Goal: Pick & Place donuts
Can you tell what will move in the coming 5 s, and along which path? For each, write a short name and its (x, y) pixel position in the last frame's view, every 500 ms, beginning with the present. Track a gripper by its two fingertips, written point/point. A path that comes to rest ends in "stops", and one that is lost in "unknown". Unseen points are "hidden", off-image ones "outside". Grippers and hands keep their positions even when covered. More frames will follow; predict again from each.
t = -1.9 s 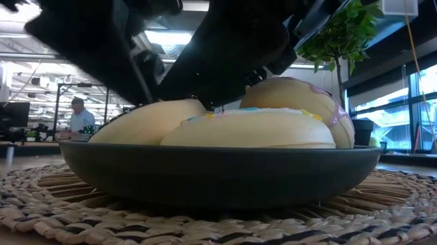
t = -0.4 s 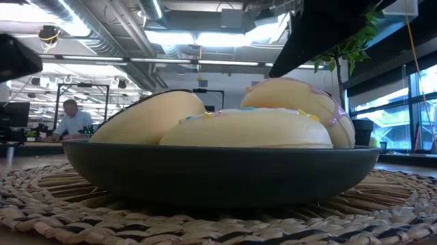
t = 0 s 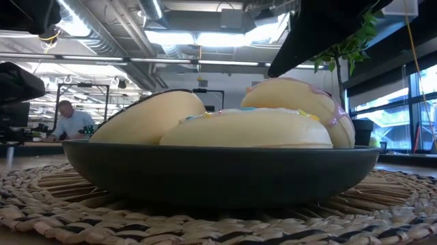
white-iced donut: hidden hidden (3, 69) (114, 78) (206, 88) hidden hidden hidden hidden hidden hidden
robot's left gripper: outside outside outside (175, 84)/(175, 83) (209, 88)/(209, 88) (220, 124)/(220, 124) (224, 144)/(224, 144) (224, 143)/(224, 143) (223, 142)/(225, 144) (223, 135)/(224, 137) (199, 64)/(199, 60)
robot's right gripper: (269, 76)/(270, 77) (265, 71)/(268, 72) (317, 64)/(323, 56) (312, 37)/(282, 58) outside/(311, 24) (329, 16)/(310, 47) (330, 15)/(310, 46) (331, 14)/(311, 45) (293, 68)/(289, 87) (262, 109)/(263, 120) (318, 33)/(294, 65)

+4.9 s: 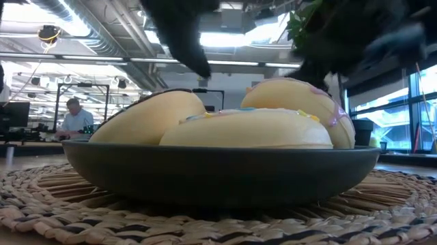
robot's left gripper: (208, 78)/(208, 75) (140, 30)/(133, 20) (103, 35)/(92, 25) (83, 35)/(72, 25) (89, 42)/(80, 34) (95, 27)/(85, 18) (101, 47)/(92, 39) (102, 49)/(93, 42) stops
robot's right gripper: (288, 57)/(275, 83) (383, 45)/(351, 76) (383, 34)/(350, 61) (382, 30)/(350, 55) (373, 36)/(348, 57) (379, 33)/(353, 54) (377, 36)/(352, 56) (376, 43)/(351, 57) stops

